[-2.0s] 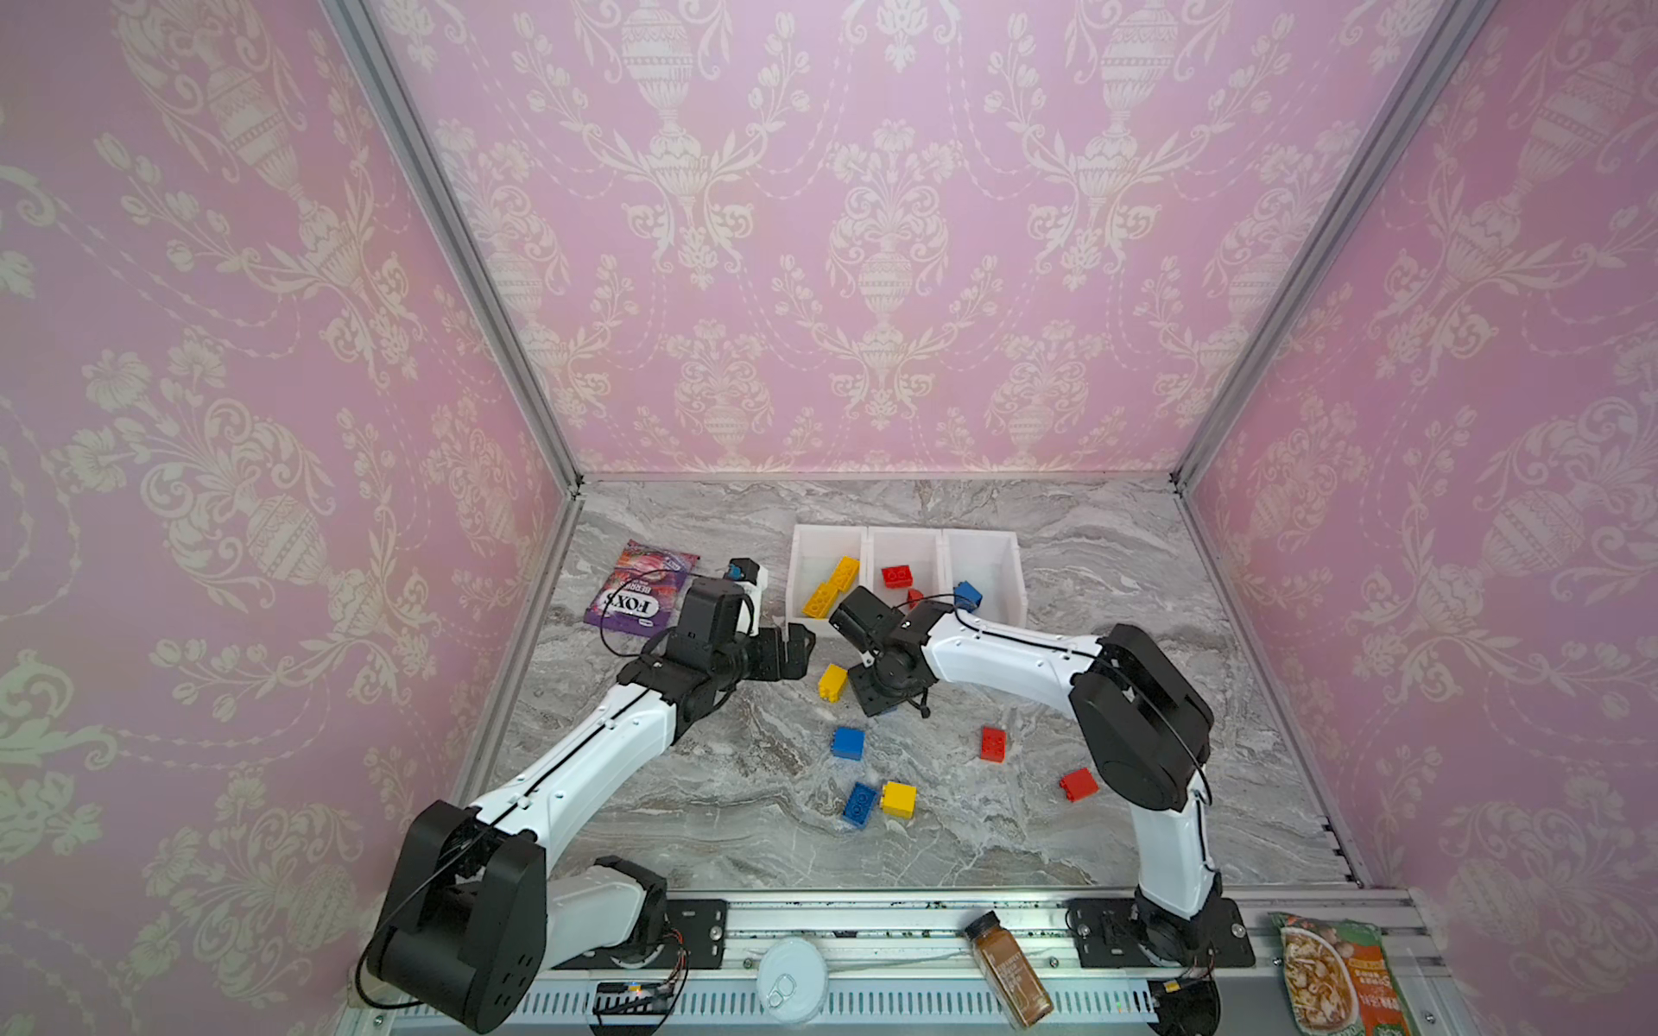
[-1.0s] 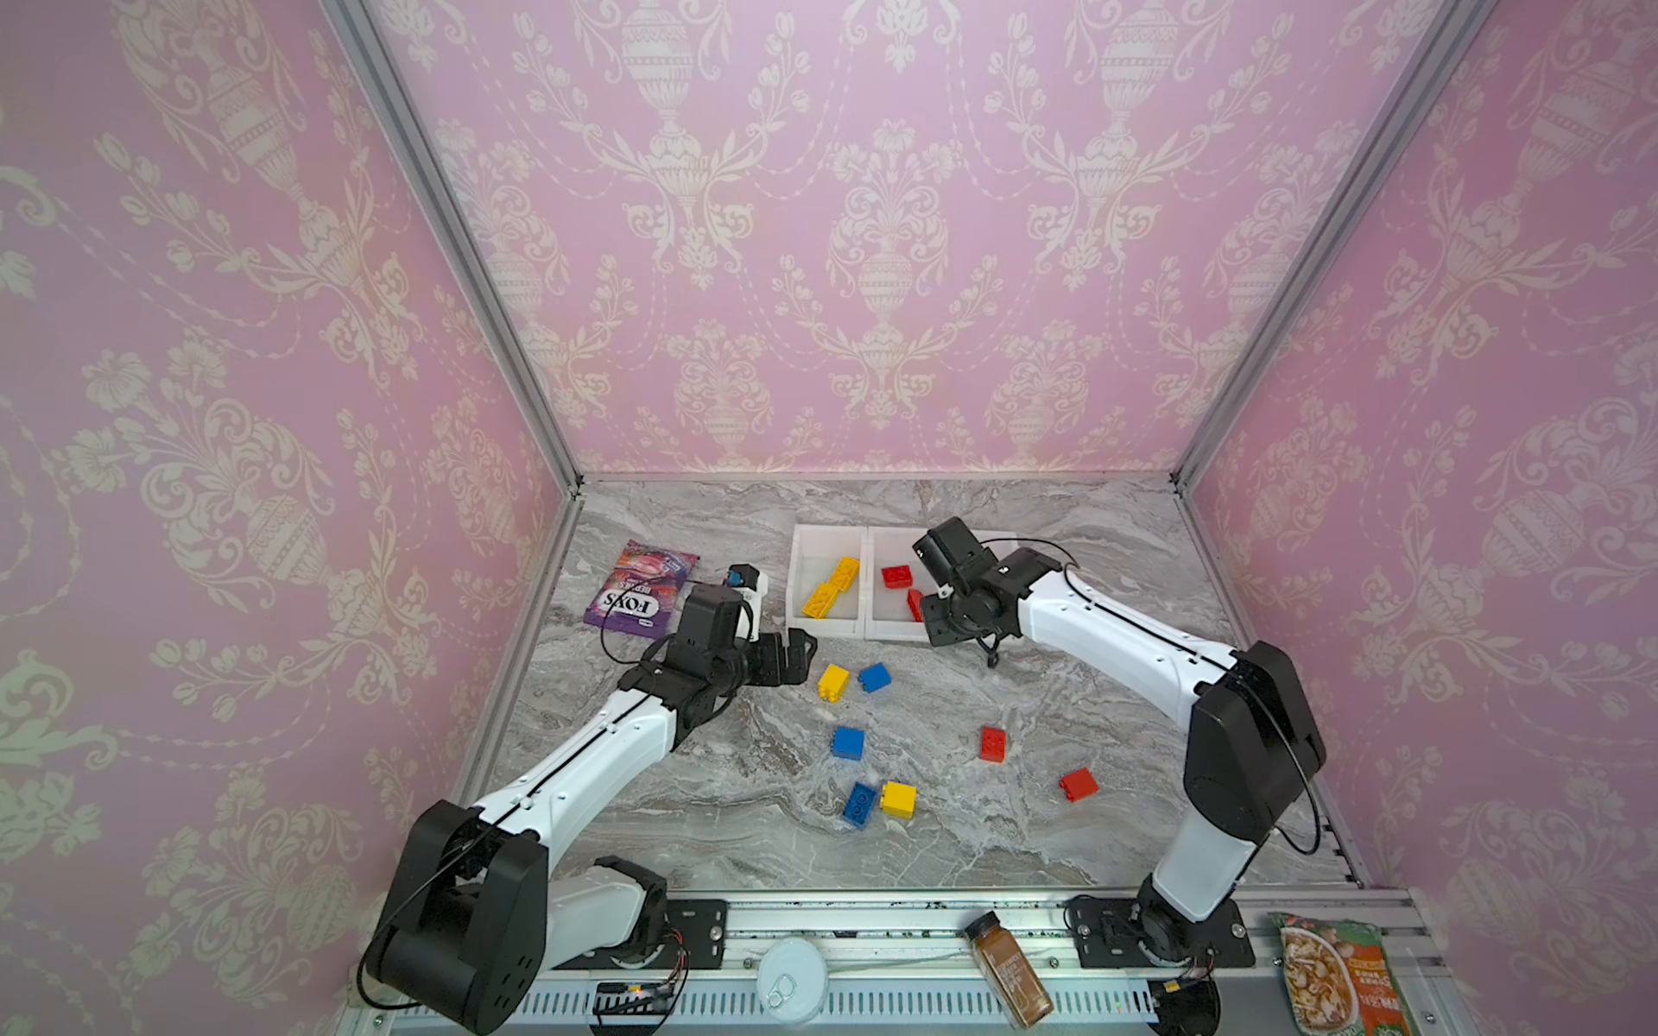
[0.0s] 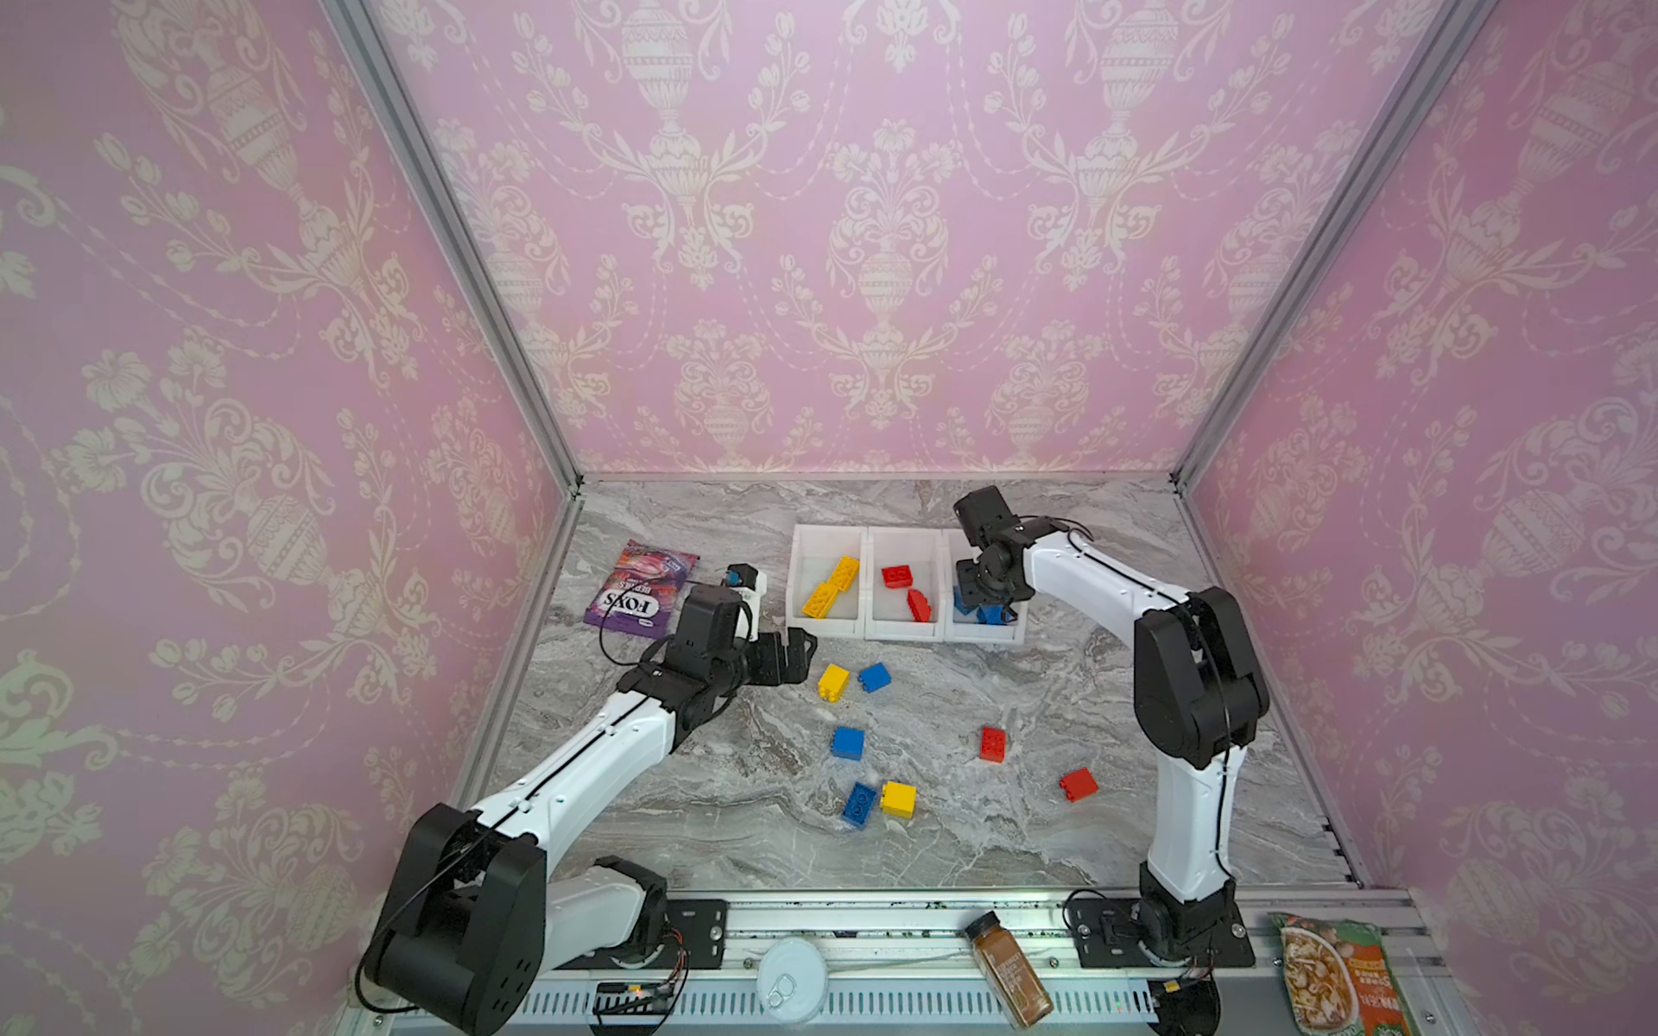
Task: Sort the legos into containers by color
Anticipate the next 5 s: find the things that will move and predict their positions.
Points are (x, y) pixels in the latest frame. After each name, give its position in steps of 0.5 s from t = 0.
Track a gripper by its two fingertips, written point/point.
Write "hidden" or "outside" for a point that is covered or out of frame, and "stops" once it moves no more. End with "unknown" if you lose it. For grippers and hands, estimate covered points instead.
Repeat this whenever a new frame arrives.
red lego brick: (992, 743) (992, 743) (992, 743) (992, 743) (992, 743) (992, 743) hidden hidden hidden (899, 611) (897, 611)
robot's right gripper: (970, 592)/(1004, 587) (975, 598)/(1011, 594) (977, 651)/(1030, 650) (982, 736)/(1031, 743) (979, 738)/(1012, 744) (984, 738)/(1005, 742) (941, 668)/(961, 670) (886, 595)/(905, 594) (890, 590)/(909, 589) (882, 595)/(911, 594) (887, 598)/(929, 596)

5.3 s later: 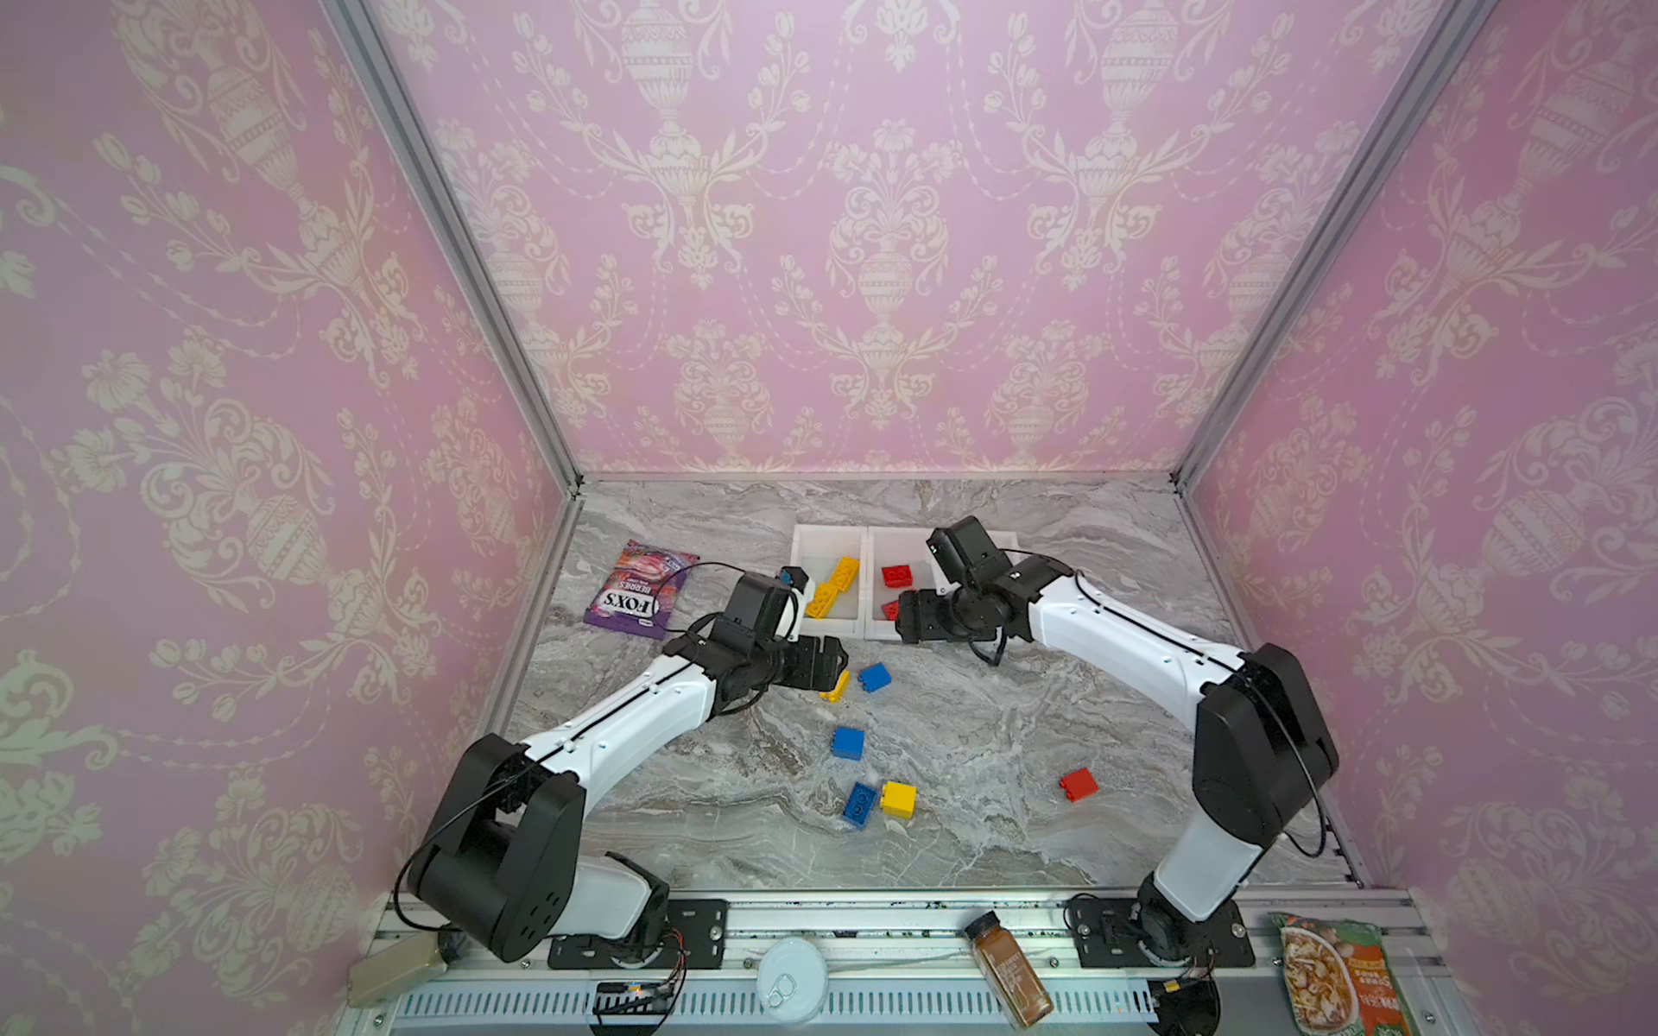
robot's left gripper: (794, 654)/(846, 662) (820, 663)/(862, 678) (817, 678)/(852, 692) (824, 679)/(843, 687) (821, 673)/(840, 681) (830, 587)/(850, 596) (808, 557)/(826, 565) (802, 549)/(827, 560) (795, 552)/(833, 568) (793, 570)/(847, 584) (795, 572)/(856, 583)
robot's right gripper: (898, 625)/(950, 624) (931, 684)/(988, 684) (947, 698)/(1005, 701) (948, 696)/(1006, 700) (949, 697)/(1007, 702) (950, 696)/(1007, 702) (951, 690)/(1008, 696) (952, 691)/(1010, 697) (972, 704)/(1035, 715) (1003, 720)/(1068, 751) (1050, 742)/(1104, 792)

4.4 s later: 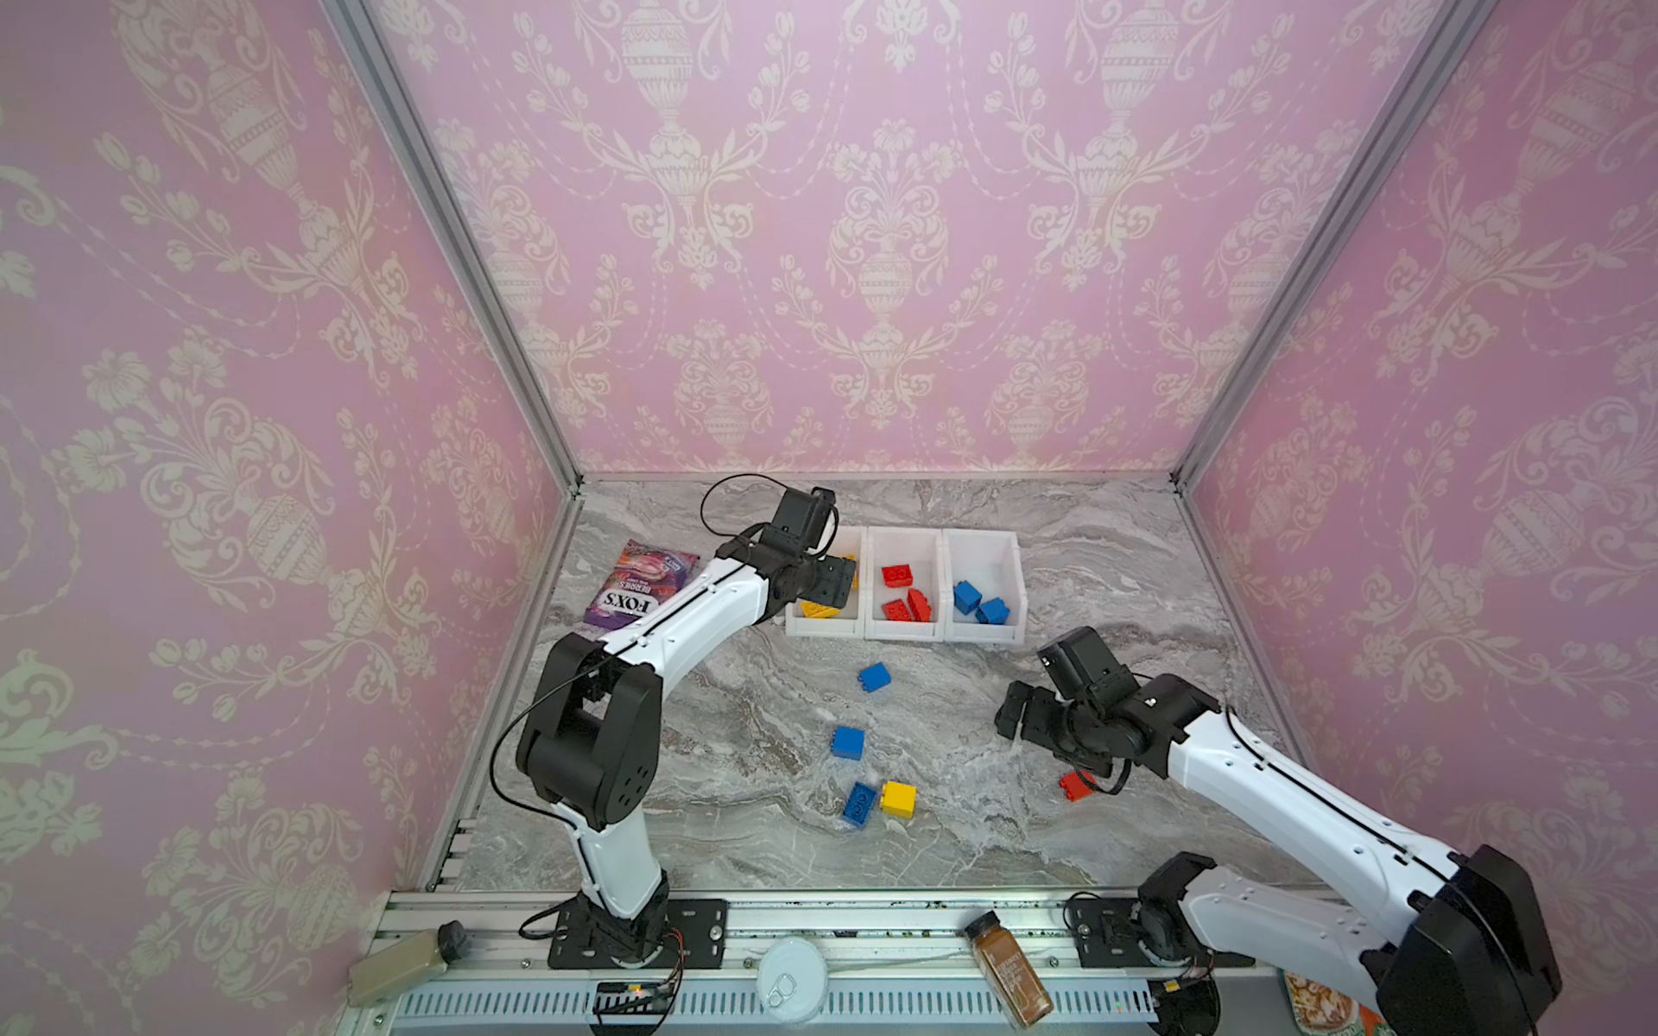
red lego brick: (1078, 782) (1078, 782) (1078, 782) (1078, 784) (1073, 778) (1058, 753) (1011, 698) hidden hidden hidden (889, 592)
robot's left gripper: (794, 567)/(845, 581) (795, 570)/(855, 581) (791, 584)/(851, 594) (792, 583)/(853, 593) (793, 584)/(853, 593) (786, 596)/(847, 605) (778, 617)/(839, 624) (770, 634)/(832, 640) stops
robot's right gripper: (998, 720)/(1062, 747) (1045, 741)/(1102, 791) (1059, 767)/(1101, 811) (1067, 772)/(1098, 808) (1072, 781)/(1089, 800) (1065, 758)/(1082, 776) (999, 684)/(1018, 697) (945, 612)/(963, 622) (896, 572)/(914, 579) (881, 579)/(913, 588) (883, 583)/(919, 593)

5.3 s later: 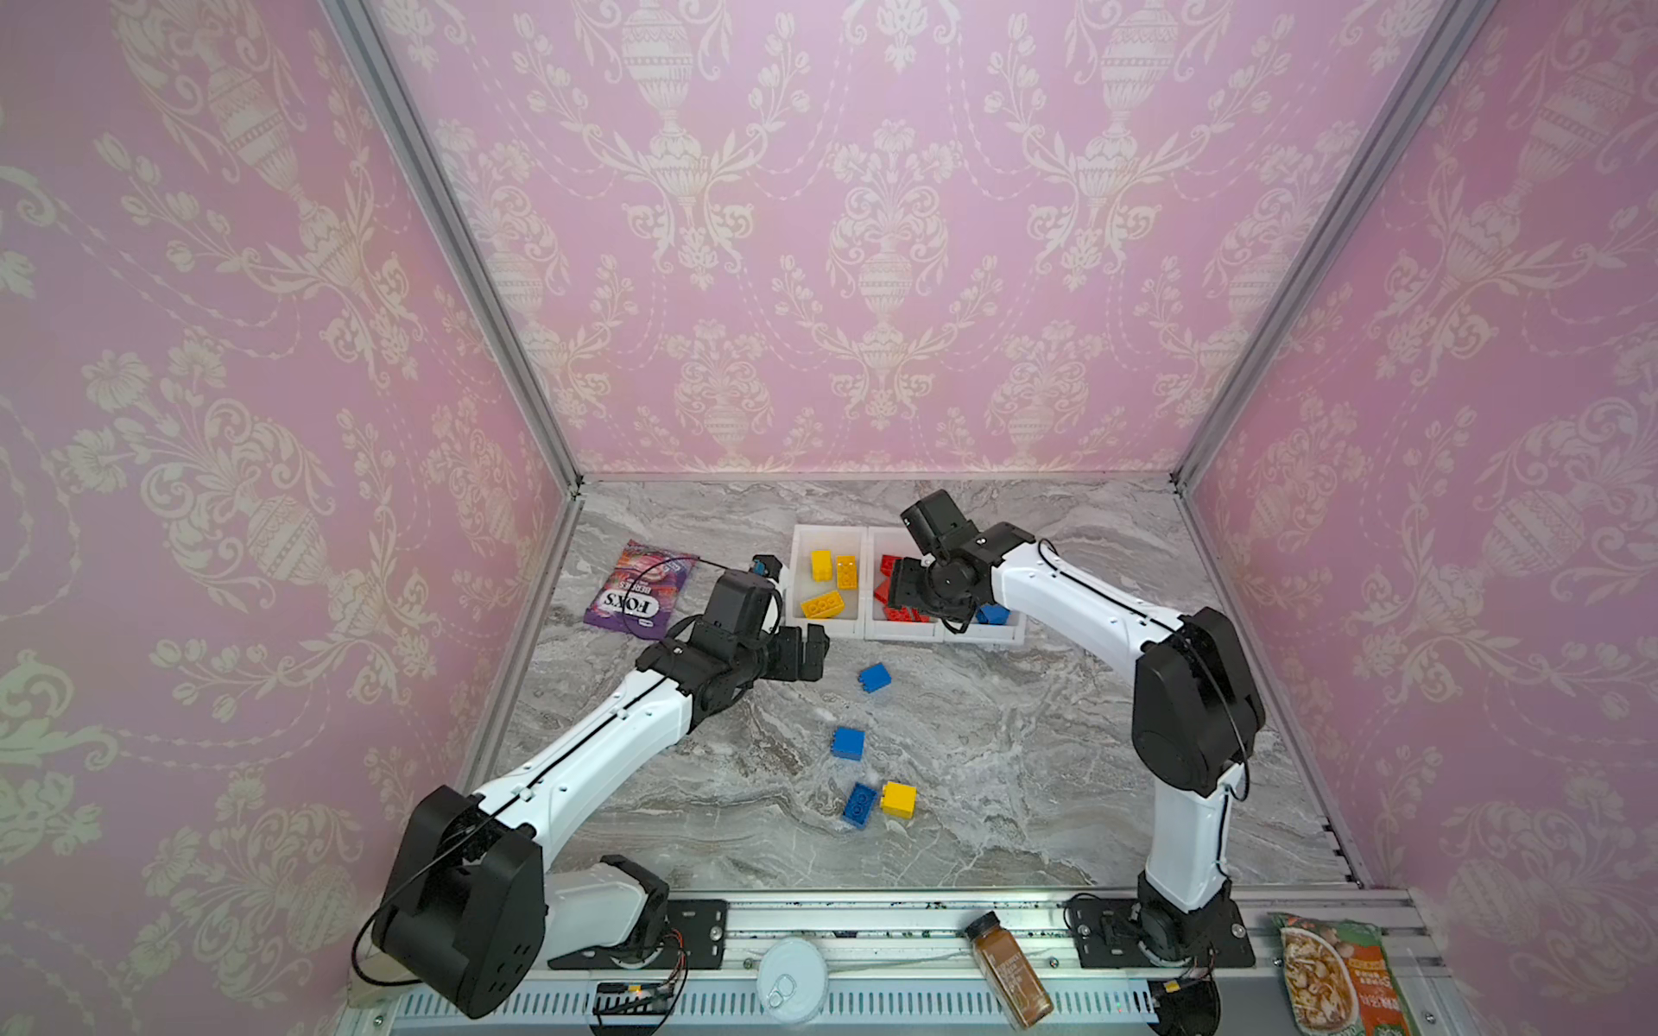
blue lego brick: (873, 676) (873, 676) (873, 676) hidden hidden hidden hidden hidden hidden hidden (982, 580)
robot's right gripper: (890, 596)/(932, 605) (870, 642)/(920, 635) (852, 670)/(896, 649) (857, 679)/(895, 658) (858, 683)/(890, 665) (863, 682)/(885, 669) (869, 669)/(893, 656) (939, 618)/(966, 611) (981, 581)/(1007, 579) (968, 566)/(1003, 564) (965, 572)/(1003, 571)

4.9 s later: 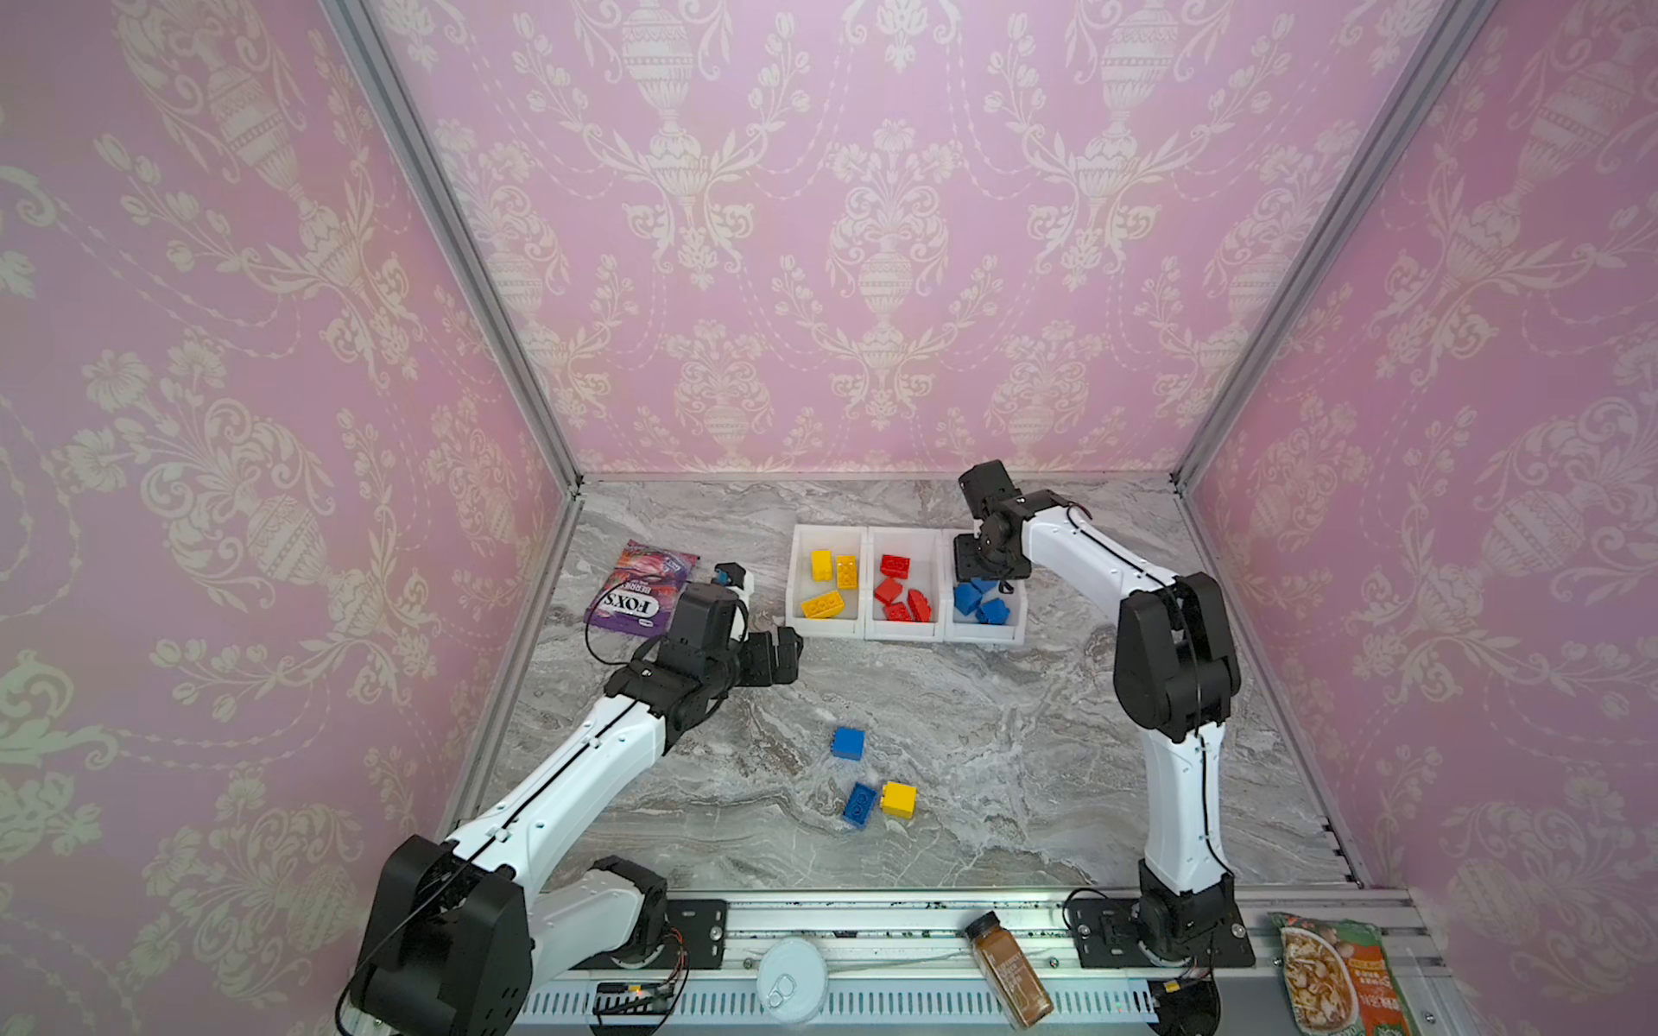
robot's right gripper: (964, 569)/(1002, 567) (960, 596)/(1000, 592) (932, 664)/(970, 648) (879, 734)/(912, 709) (836, 764)/(863, 730) (835, 759)/(858, 723) (840, 747)/(853, 727) (890, 682)/(907, 666) (964, 603)/(986, 595) (969, 568)/(990, 563) (964, 565)/(1000, 558)

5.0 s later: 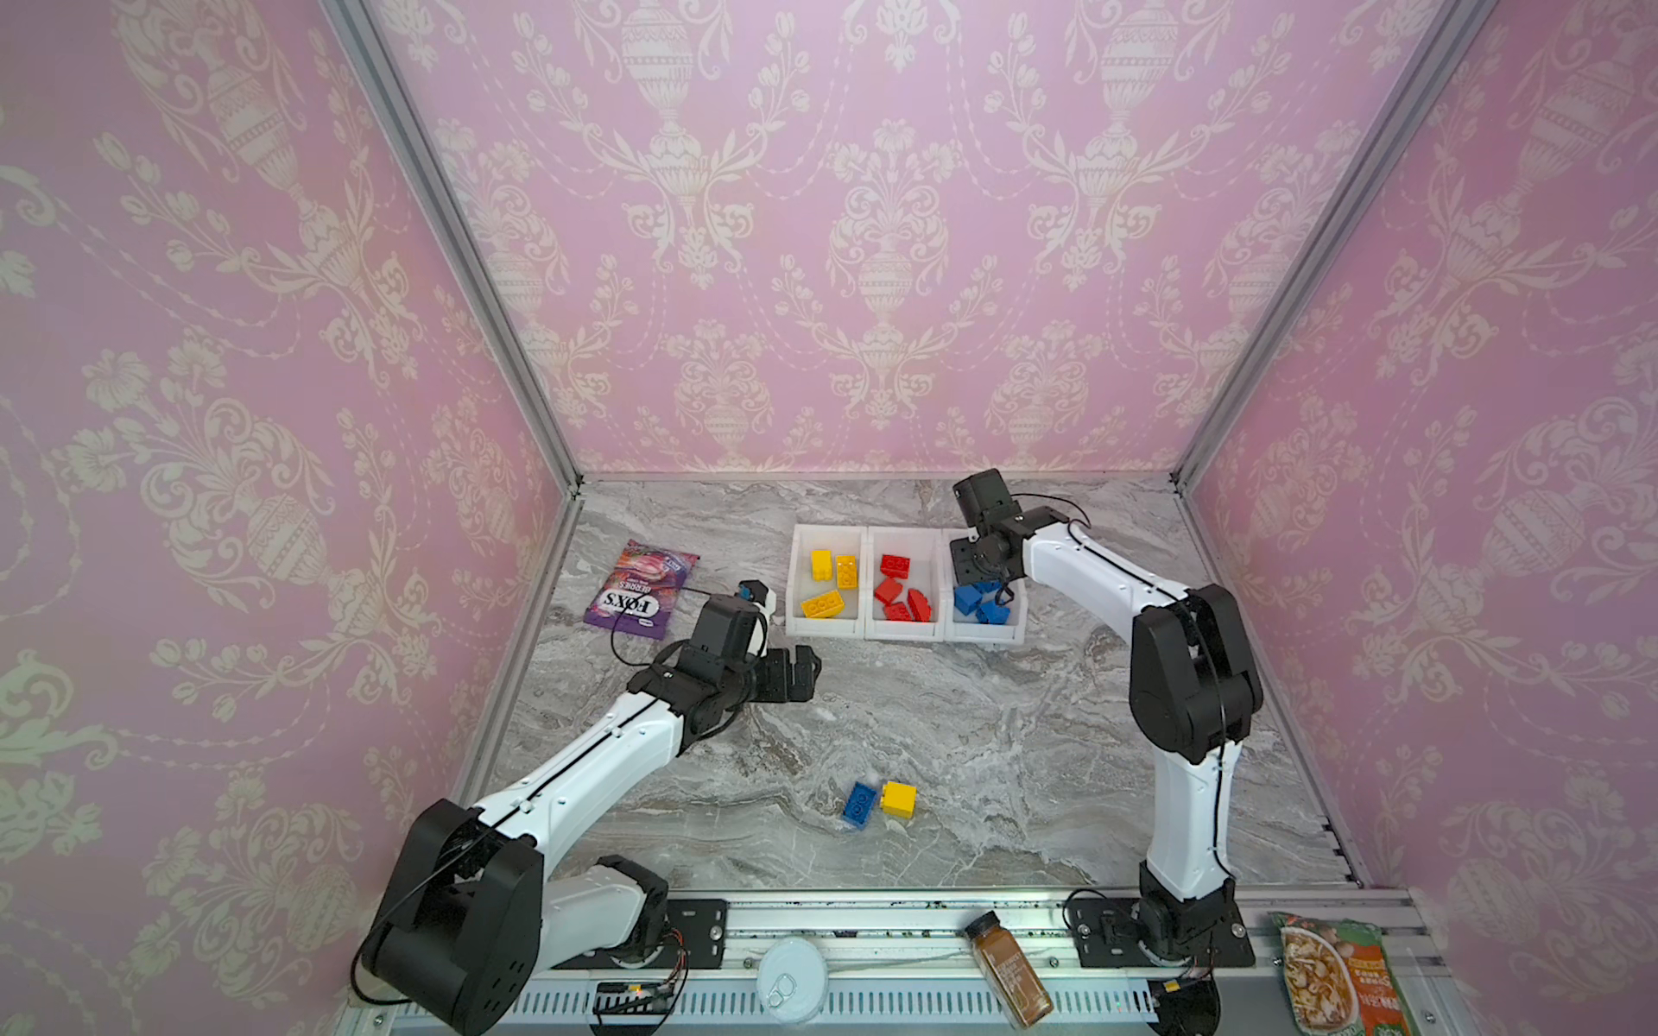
robot's left gripper: (760, 665)/(819, 666) (790, 665)/(849, 677) (837, 716)/(893, 739) (882, 756)/(927, 777) (877, 778)/(927, 799) (879, 785)/(925, 804) (883, 791)/(921, 806) (887, 792)/(916, 804) (877, 746)/(906, 758) (850, 608)/(879, 614) (812, 579)/(838, 585)
robot's right gripper: (965, 564)/(1001, 558) (964, 575)/(1008, 568) (972, 606)/(1025, 600) (984, 659)/(1041, 657) (992, 663)/(1051, 662) stops

